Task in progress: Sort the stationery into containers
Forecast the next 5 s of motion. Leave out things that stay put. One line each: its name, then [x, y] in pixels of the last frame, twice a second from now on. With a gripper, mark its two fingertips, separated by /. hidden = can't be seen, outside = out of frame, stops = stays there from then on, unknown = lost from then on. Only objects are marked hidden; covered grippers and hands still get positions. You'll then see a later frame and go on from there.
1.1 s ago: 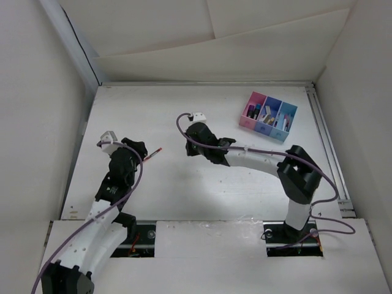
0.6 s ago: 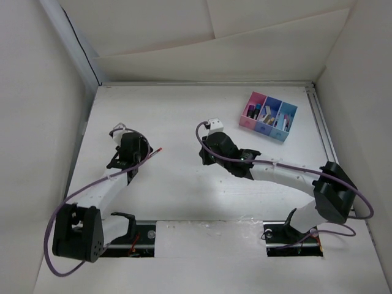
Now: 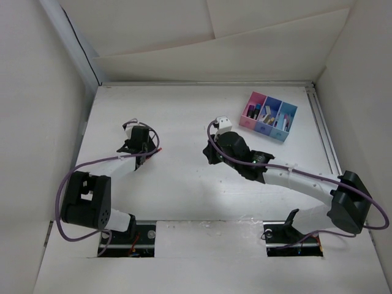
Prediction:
red pen: [151, 156] [151, 156] [166, 158] [187, 162] [187, 162] [187, 162] hidden hidden hidden hidden [283, 122]
robot's left gripper: [143, 152]/[152, 148] [147, 155]/[152, 153] [166, 154]/[171, 152] [180, 153]/[187, 150] [158, 138]/[168, 133] [146, 142]/[159, 136] [138, 143]/[152, 136] [145, 146]/[166, 140] [146, 145]/[167, 139] stops
robot's right gripper: [203, 151]/[203, 151] [202, 152]/[202, 152] [203, 151]/[203, 151] [205, 147]/[210, 146] [194, 164]/[204, 162] [183, 160]/[187, 159] [187, 156]/[187, 156] [258, 104]/[258, 104] [290, 118]/[290, 118] [286, 108]/[293, 113] [234, 116]/[253, 119]

